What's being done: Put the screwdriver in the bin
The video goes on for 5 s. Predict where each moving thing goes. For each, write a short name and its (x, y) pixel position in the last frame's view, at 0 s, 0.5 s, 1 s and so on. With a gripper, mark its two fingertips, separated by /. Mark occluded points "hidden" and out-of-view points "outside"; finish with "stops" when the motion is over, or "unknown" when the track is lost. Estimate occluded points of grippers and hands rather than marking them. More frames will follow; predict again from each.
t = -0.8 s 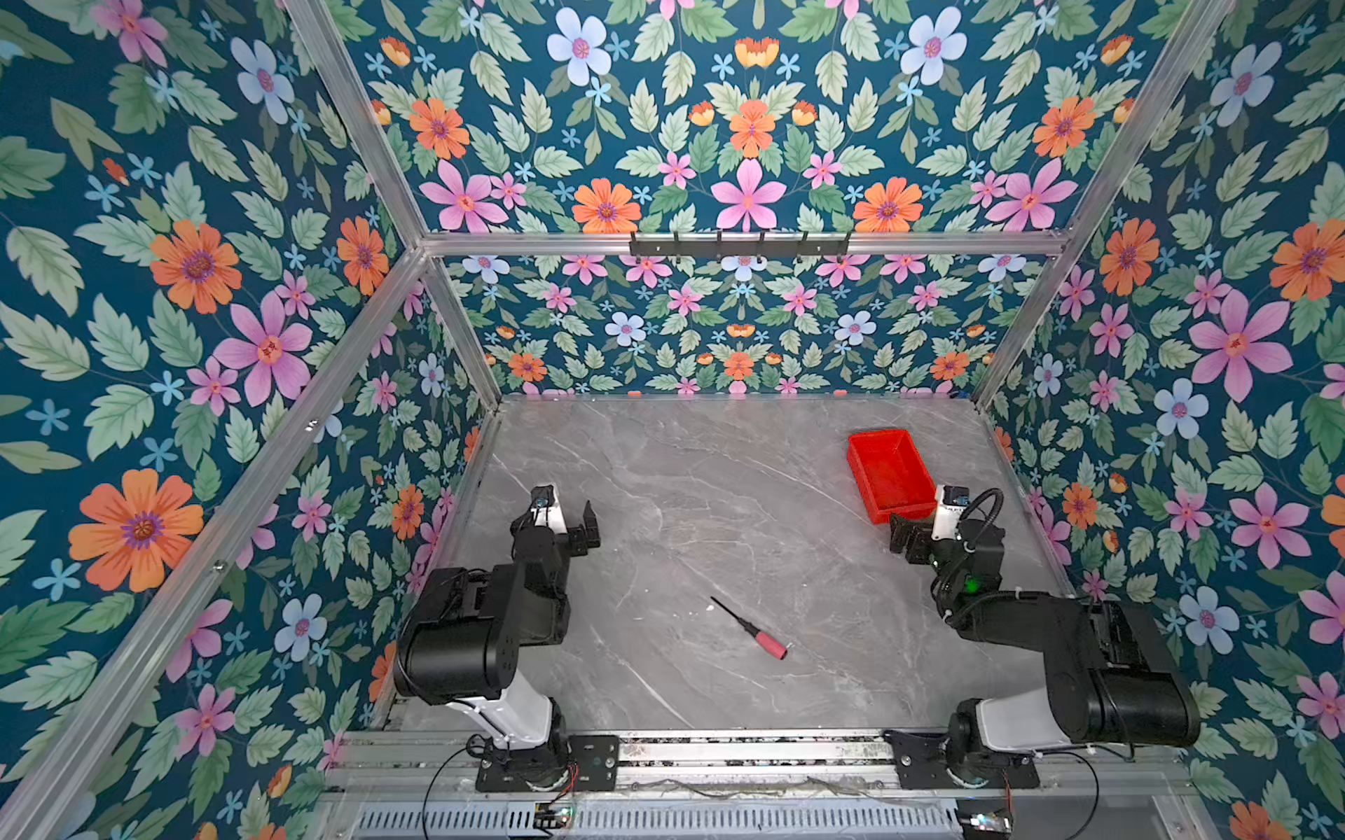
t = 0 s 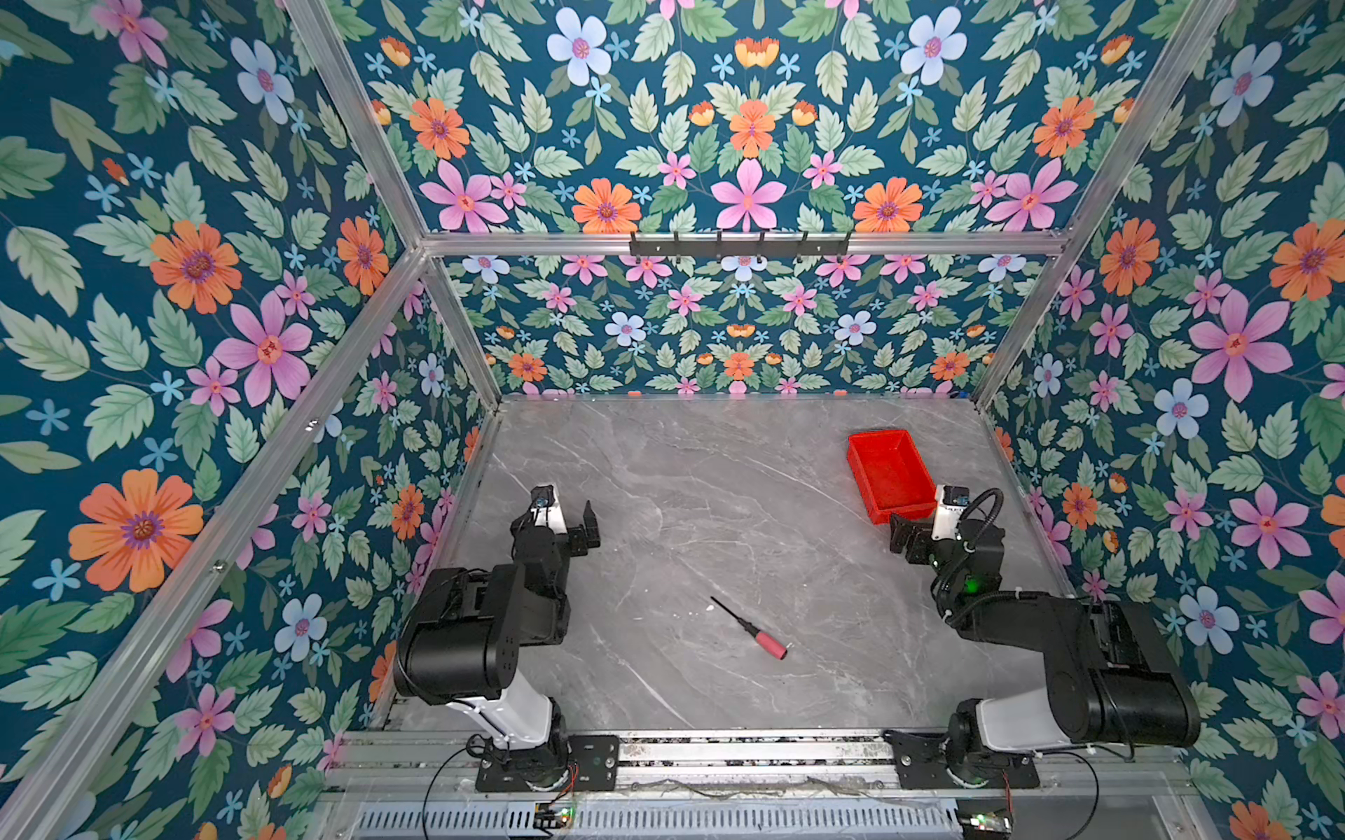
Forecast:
screwdriver with red handle: (752, 630) (752, 630) (752, 630) (752, 630) (752, 630) (754, 629) (759, 625) (764, 622) (768, 611) (782, 579) (807, 551)
left gripper: (528, 506)/(588, 500) (519, 493)/(580, 487) (555, 460)/(609, 464) (609, 496)/(647, 523) (632, 549)/(660, 583) (646, 583)/(669, 621) (647, 588)/(669, 626) (649, 592)/(670, 631) (651, 589)/(674, 629) (665, 576)/(688, 616) (694, 566)/(717, 605)
right gripper: (891, 514)/(946, 510) (902, 502)/(958, 500) (891, 504)/(946, 500) (824, 554)/(870, 542) (782, 606)/(815, 584) (757, 636)/(781, 611) (759, 635)/(778, 616) (760, 635)/(775, 621) (763, 629)/(777, 618) (779, 600)/(794, 591) (804, 570)/(819, 563)

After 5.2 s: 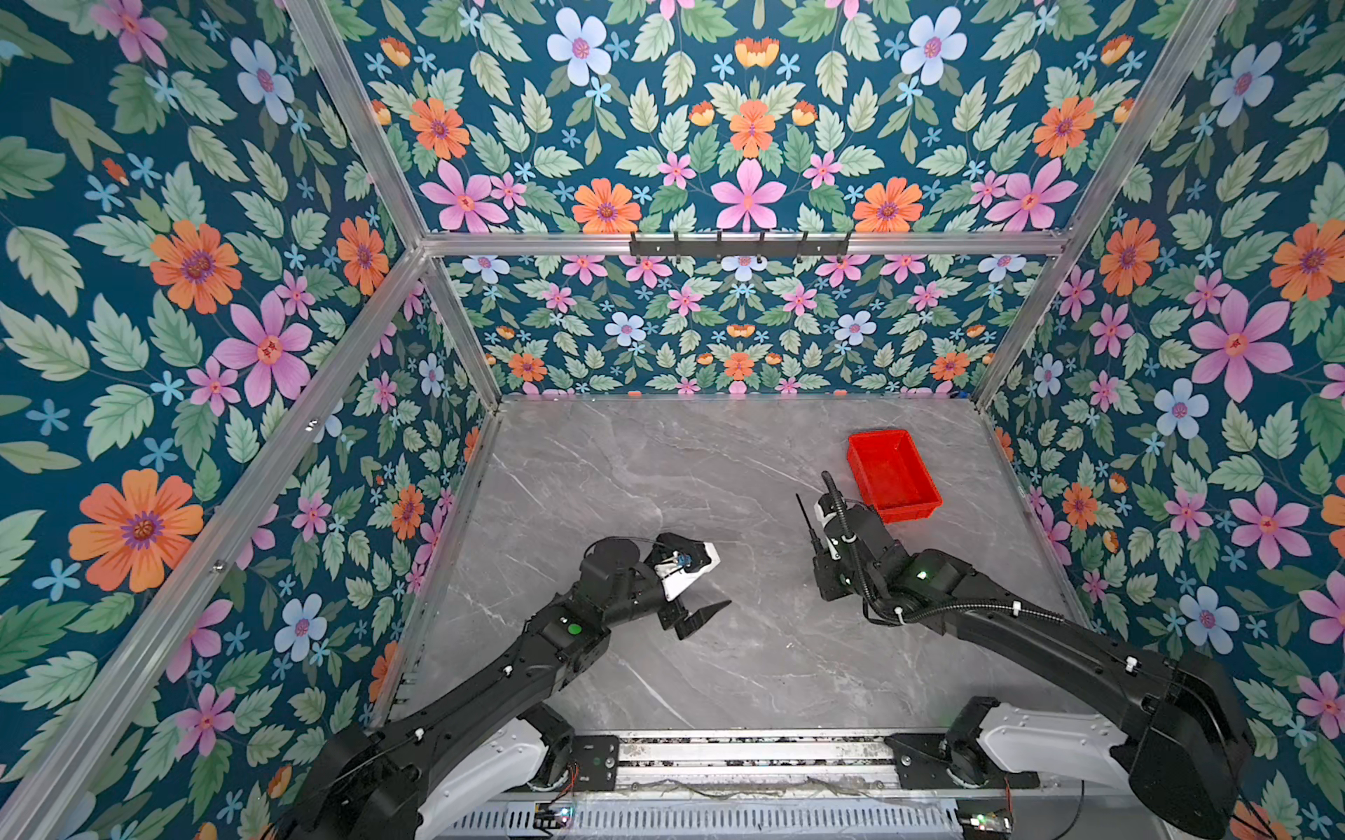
screwdriver with red handle: (817, 544) (853, 519) (889, 493) (887, 476) (878, 470) (876, 470) (872, 483) stops
left gripper: (708, 563)/(731, 601) (754, 542)/(778, 577) (801, 521)/(824, 554) (813, 510)/(836, 542) (813, 512)/(836, 544) (813, 512)/(836, 544) (807, 510)/(830, 544) (741, 500)/(773, 528) (675, 489)/(717, 512) (567, 508)/(624, 514) (517, 510)/(578, 502)
right gripper: (815, 561)/(830, 554) (850, 531)/(864, 527) (885, 502)/(897, 500) (883, 483)/(896, 481) (874, 479)/(887, 477) (872, 479)/(885, 475) (870, 475)/(899, 464) (878, 487)/(918, 480) (887, 500)/(937, 496) (887, 525)/(941, 521) (889, 519)/(944, 514)

